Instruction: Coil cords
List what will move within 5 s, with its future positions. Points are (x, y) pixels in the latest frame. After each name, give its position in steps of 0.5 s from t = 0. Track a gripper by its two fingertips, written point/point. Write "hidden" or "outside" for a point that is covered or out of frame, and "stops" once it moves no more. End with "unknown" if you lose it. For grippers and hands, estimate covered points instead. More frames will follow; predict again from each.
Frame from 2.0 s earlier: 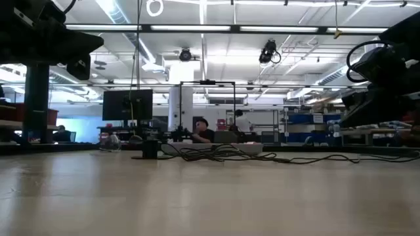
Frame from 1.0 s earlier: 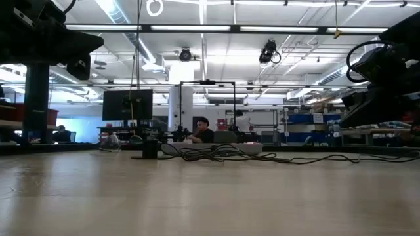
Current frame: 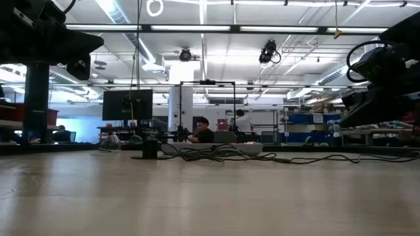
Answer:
robot's left gripper: (102, 41)/(101, 41) (102, 41)/(101, 41) (102, 41)/(101, 41) (102, 41)/(101, 41) (102, 41)/(101, 41) (102, 41)/(101, 41) (102, 41)/(101, 41) (102, 37)/(101, 36) (102, 32)/(101, 32) stops
robot's right gripper: (341, 126)/(341, 126) (341, 125)/(340, 126) (341, 126)/(341, 126) (341, 126)/(340, 126) (326, 92)/(325, 92) (312, 78)/(312, 78) (280, 78)/(280, 78) (206, 97)/(208, 99) (162, 130)/(171, 138) (160, 133)/(168, 141) (161, 134)/(170, 142)

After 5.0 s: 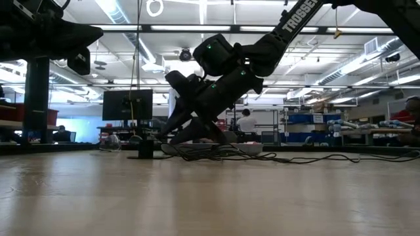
robot's right gripper: (161, 134)/(170, 142) (161, 133)/(169, 142) (174, 129)/(181, 138) (237, 94)/(243, 97) (258, 116)/(263, 120) (245, 146)/(250, 145) (238, 119)/(240, 125) (191, 116)/(197, 125) (182, 101)/(189, 112) (188, 113)/(195, 122) (172, 131)/(178, 142)

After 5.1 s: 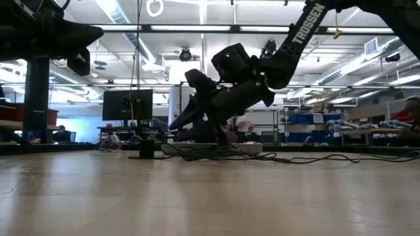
black cable spool: (146, 149) (146, 149) (146, 149) (146, 149) (146, 149) (146, 149) (132, 149) (118, 141) (112, 139) stops
robot's left gripper: (102, 33)/(102, 33) (106, 44)/(106, 43) (106, 44)/(106, 44) (106, 44)/(106, 44) (106, 44)/(106, 43) (106, 44)/(106, 43) (106, 44)/(106, 43) (106, 44)/(106, 43) (108, 55)/(108, 55) (119, 64)/(119, 64) (127, 61)/(127, 61)
robot's right gripper: (170, 127)/(176, 138) (168, 128)/(174, 139) (169, 132)/(174, 141) (207, 85)/(211, 92) (279, 89)/(284, 95) (195, 120)/(200, 129) (151, 133)/(155, 142) (136, 142)/(137, 142) (176, 113)/(176, 113) (232, 123)/(232, 123) (251, 129)/(251, 129)

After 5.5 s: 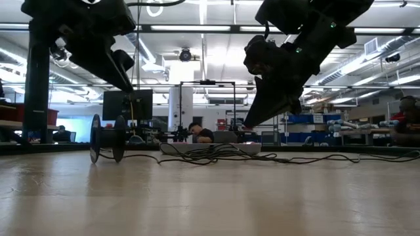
black cable spool: (108, 138) (108, 138) (110, 139) (121, 128) (142, 99) (156, 83) (165, 77) (177, 65) (190, 64) (196, 61) (197, 50)
robot's left gripper: (131, 92)/(125, 90) (129, 110)/(120, 110) (126, 123)/(116, 124) (110, 144)/(110, 144) (147, 93)/(147, 93) (146, 97)/(146, 97) (155, 91)/(155, 91) (166, 80)/(166, 80) (189, 78)/(189, 78) (190, 76)/(190, 73) (188, 55)/(189, 48)
robot's right gripper: (247, 126)/(247, 126) (246, 125)/(246, 125) (243, 122)/(243, 123) (242, 122)/(242, 122) (238, 118)/(238, 118) (225, 92)/(225, 92) (207, 73)/(208, 77) (205, 63)/(206, 68) (205, 60)/(205, 65) (205, 60)/(205, 60) (208, 46)/(208, 46)

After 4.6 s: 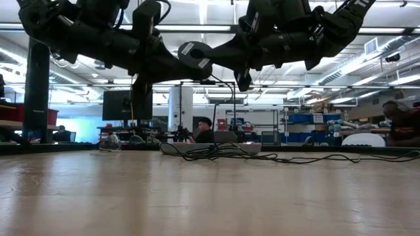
black cable spool: (196, 60) (198, 48) (198, 40) (198, 34) (199, 31) (199, 31) (200, 31) (200, 31) (201, 36) (205, 45) (206, 45)
robot's left gripper: (191, 72)/(192, 68) (184, 53)/(185, 46) (176, 45)/(175, 38) (176, 43)/(175, 36) (182, 32)/(182, 25) (191, 30)/(191, 23) (193, 31)/(193, 30) (193, 35)/(193, 35) (193, 39)/(193, 39) (191, 45)/(191, 45) (192, 49)/(192, 49)
robot's right gripper: (205, 57)/(205, 58) (209, 45)/(209, 45) (209, 34)/(209, 34) (210, 28)/(210, 28) (210, 25)/(210, 25) (210, 20)/(210, 20) (210, 19)/(210, 20) (210, 21)/(209, 22) (209, 25)/(208, 27) (212, 35)/(212, 39) (213, 36)/(213, 37)

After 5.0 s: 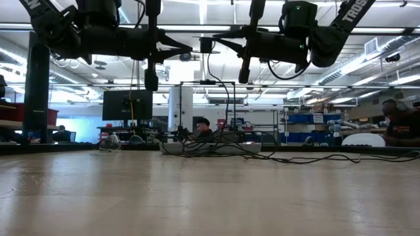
black cable spool: (206, 45) (210, 46) (216, 77) (222, 116) (226, 148) stops
long black cord: (253, 145) (253, 144) (255, 148) (256, 152) (257, 156) stops
robot's left gripper: (192, 49)/(192, 49) (204, 46)/(204, 46) (215, 51)/(215, 51) (211, 59)/(211, 59) (193, 78)/(193, 78) (170, 108)/(170, 108) (165, 112)/(165, 112) (175, 112)/(175, 112) (177, 106)/(177, 106) (172, 103)/(172, 103) (156, 87)/(156, 87)
robot's right gripper: (213, 36)/(213, 37) (213, 35)/(213, 36) (213, 35)/(213, 36) (215, 24)/(214, 27) (212, 50)/(212, 50) (242, 127)/(242, 127) (275, 103)/(275, 103) (281, 136)/(281, 136) (275, 154)/(275, 154) (271, 124)/(271, 124) (269, 142)/(269, 140)

